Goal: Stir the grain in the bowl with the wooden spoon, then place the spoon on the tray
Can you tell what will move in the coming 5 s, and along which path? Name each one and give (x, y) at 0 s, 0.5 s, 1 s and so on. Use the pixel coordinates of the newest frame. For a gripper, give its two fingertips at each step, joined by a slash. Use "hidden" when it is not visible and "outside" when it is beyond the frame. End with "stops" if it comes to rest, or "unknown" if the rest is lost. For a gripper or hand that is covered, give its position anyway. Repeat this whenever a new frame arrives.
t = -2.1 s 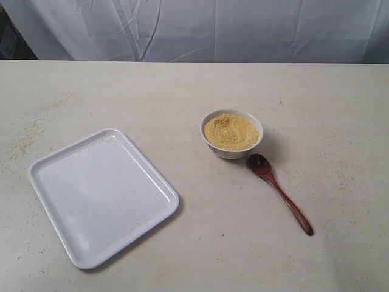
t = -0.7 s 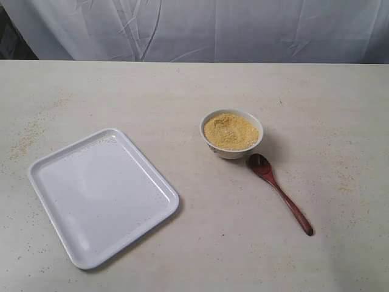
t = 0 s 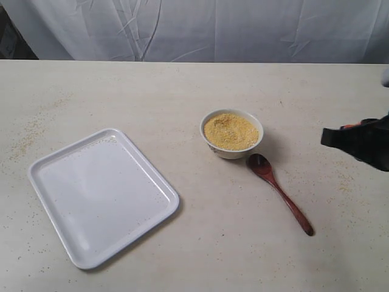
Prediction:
dark wooden spoon: (280, 193) (280, 193) (280, 193) (280, 193) (286, 196) (301, 178) (329, 127) (325, 110) (281, 125) (264, 124) (260, 133)
robot's right gripper: (348, 130)/(348, 130) (293, 129)/(293, 129) (273, 172)/(293, 168) (278, 202)/(289, 197) (280, 200)/(285, 198) (291, 188)/(298, 186) (319, 113)/(327, 110) (336, 115)/(342, 110) (277, 131)/(281, 126) (268, 135)/(271, 130) (262, 143)/(265, 137)

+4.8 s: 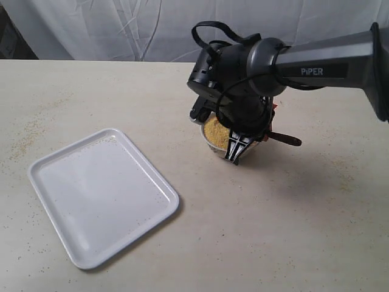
dark wooden spoon: (261, 132) (258, 135) (255, 126) (252, 117) (255, 112) (263, 117) (265, 127) (253, 129) (252, 120) (253, 121) (269, 125)
robot's right gripper: (263, 140)/(266, 134) (261, 144)/(263, 138) (260, 134)/(263, 128) (263, 122)/(265, 116) (255, 121)/(257, 114) (267, 124)/(269, 117) (272, 140)/(274, 134) (257, 142)/(259, 135) (258, 125)/(259, 118) (257, 126)/(259, 120) (271, 133)/(273, 126)

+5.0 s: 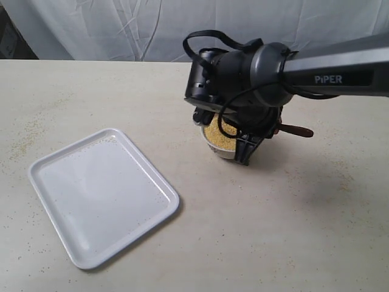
dark wooden spoon: (269, 125) (269, 132) (264, 126) (259, 120) (259, 116) (259, 113) (124, 159) (110, 189) stops
robot's right gripper: (271, 133)/(273, 126) (272, 140)/(275, 134) (265, 147)/(267, 141) (263, 128)/(265, 121) (262, 131)/(264, 124) (262, 122)/(265, 115) (126, 165)/(131, 160) (105, 196)/(118, 184) (141, 126)/(146, 121) (269, 213)/(273, 207) (353, 177)/(358, 172)

